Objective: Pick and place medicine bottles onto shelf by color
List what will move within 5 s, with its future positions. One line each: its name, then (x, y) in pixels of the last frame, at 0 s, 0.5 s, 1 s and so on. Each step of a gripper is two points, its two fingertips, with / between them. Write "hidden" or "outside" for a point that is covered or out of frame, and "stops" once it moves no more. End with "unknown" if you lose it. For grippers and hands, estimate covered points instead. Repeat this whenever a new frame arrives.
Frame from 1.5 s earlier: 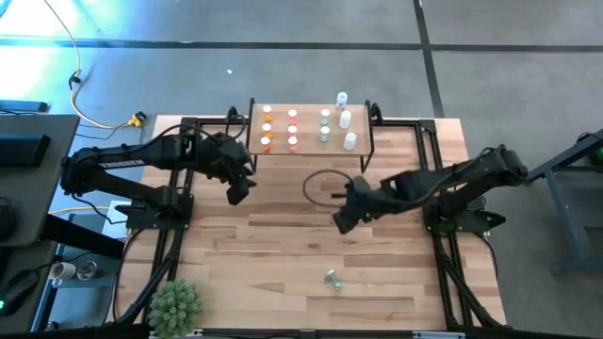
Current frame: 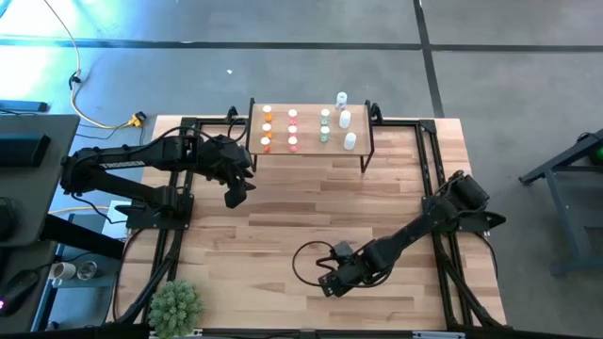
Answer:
green bottle with white cap: hidden hidden hidden hidden hidden (281, 190) (289, 167) (295, 150) (298, 138) stops
robot's left gripper: (253, 178)/(255, 188) (253, 178)/(255, 188) (251, 177)/(253, 187) (249, 154)/(250, 165) (247, 148)/(249, 162) (249, 154)/(249, 168) (268, 148)/(266, 163) (290, 141)/(287, 156) (304, 135)/(303, 149) (303, 132)/(304, 143) (304, 132)/(304, 140)
robot's right gripper: (331, 283)/(343, 278) (331, 291)/(342, 285) (335, 288)/(341, 286) (318, 280)/(322, 278) (283, 251)/(286, 248) (277, 212)/(279, 209) (285, 181)/(286, 176) (291, 161)/(292, 155) (294, 148)/(295, 143) stops

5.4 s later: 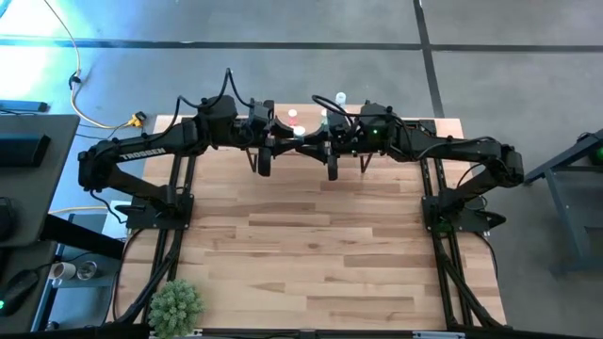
green bottle with white cap: (300, 137) (299, 137) (300, 140) (315, 144) (320, 147) (324, 150) (324, 150) (324, 150) (325, 149) (333, 132) (331, 129)
robot's left gripper: (303, 134)/(304, 140) (302, 134)/(303, 141) (299, 138)/(300, 144) (318, 143)/(319, 148) (324, 148)/(325, 154) (324, 149)/(325, 155) (324, 150)/(325, 155) (324, 149)/(325, 155) (321, 149)/(324, 159) (314, 140)/(318, 154) (298, 124)/(303, 138)
robot's right gripper: (296, 149)/(296, 144) (301, 153)/(303, 141) (324, 123)/(328, 110) (325, 122)/(327, 109) (324, 146)/(324, 133) (320, 153)/(321, 141) (320, 152)/(321, 145) (320, 151)/(321, 145) (321, 151)/(322, 145) (327, 136)/(329, 131) (326, 129)/(328, 123)

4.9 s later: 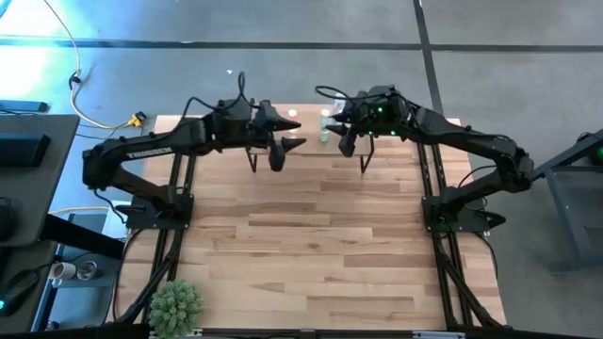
green bottle with white cap: (332, 126) (328, 139) (325, 146) stops
robot's left gripper: (302, 127)/(307, 141) (290, 116)/(296, 130) (289, 120)/(295, 133) (289, 120)/(295, 133) (288, 121)/(294, 135) (288, 121)/(294, 135) (288, 122)/(294, 135) (286, 122)/(292, 136) (266, 123)/(272, 137) (259, 147)/(264, 161) (243, 159)/(247, 173)
robot's right gripper: (326, 125)/(329, 119) (323, 145)/(325, 139) (321, 149)/(323, 143) (322, 146)/(324, 140) (322, 147)/(324, 141) (320, 147)/(324, 139) (318, 145)/(322, 136) (316, 144)/(319, 135) (317, 132)/(321, 122) (319, 123)/(322, 112) (316, 113)/(321, 105)

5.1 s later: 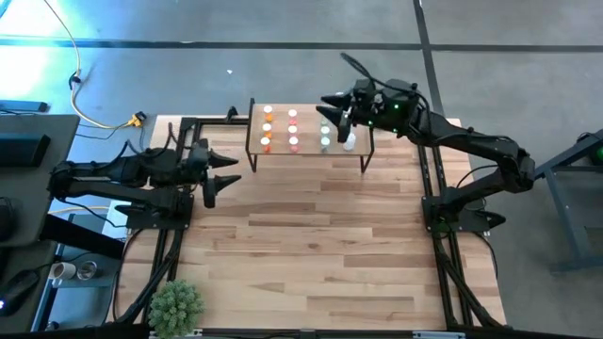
robot's left gripper: (240, 162)/(243, 176) (222, 153)/(224, 169) (210, 115)/(219, 129) (208, 104)/(219, 116) (215, 106)/(225, 118) stops
robot's right gripper: (316, 108)/(320, 100) (343, 68)/(351, 63) (353, 60)/(361, 55) (343, 89)/(350, 83) (339, 102)/(347, 99) (337, 109)/(345, 106) (336, 111)/(344, 108) (338, 113)/(345, 110) (341, 117)/(349, 113) (343, 117)/(349, 115) (346, 123)/(352, 120)

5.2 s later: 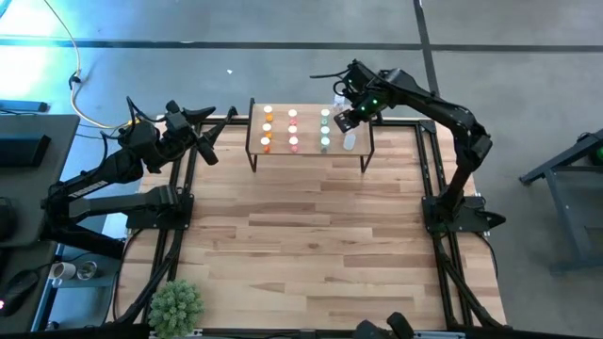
robot's left gripper: (217, 109)/(227, 121) (217, 109)/(227, 121) (217, 109)/(227, 121) (216, 107)/(226, 119) (213, 99)/(225, 111) (208, 93)/(220, 104) stops
robot's right gripper: (346, 124)/(352, 121) (347, 126)/(354, 122) (345, 127)/(354, 122) (343, 119)/(352, 115) (336, 90)/(345, 86) (333, 76)/(342, 68) (335, 94)/(341, 83) (336, 100)/(341, 89) (338, 100)/(341, 94) (344, 105)/(347, 99) (348, 109)/(351, 104)

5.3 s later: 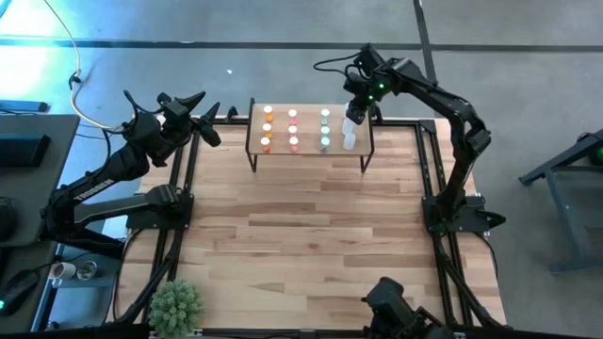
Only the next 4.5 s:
robot's left gripper: (207, 93)/(220, 103) (207, 93)/(220, 103) (207, 93)/(220, 103) (207, 93)/(220, 103) (210, 96)/(222, 106) (218, 121)/(226, 133) (227, 157)/(227, 170) (234, 166)/(234, 178) (237, 167)/(239, 179) (237, 167)/(239, 179)
robot's right gripper: (347, 113)/(350, 106) (348, 113)/(352, 106) (346, 112)/(350, 105) (345, 112)/(351, 103) (343, 100)/(349, 91) (337, 98)/(345, 90) (318, 106)/(324, 97) (332, 100)/(338, 90) (358, 132)/(362, 121) (372, 165)/(375, 155)

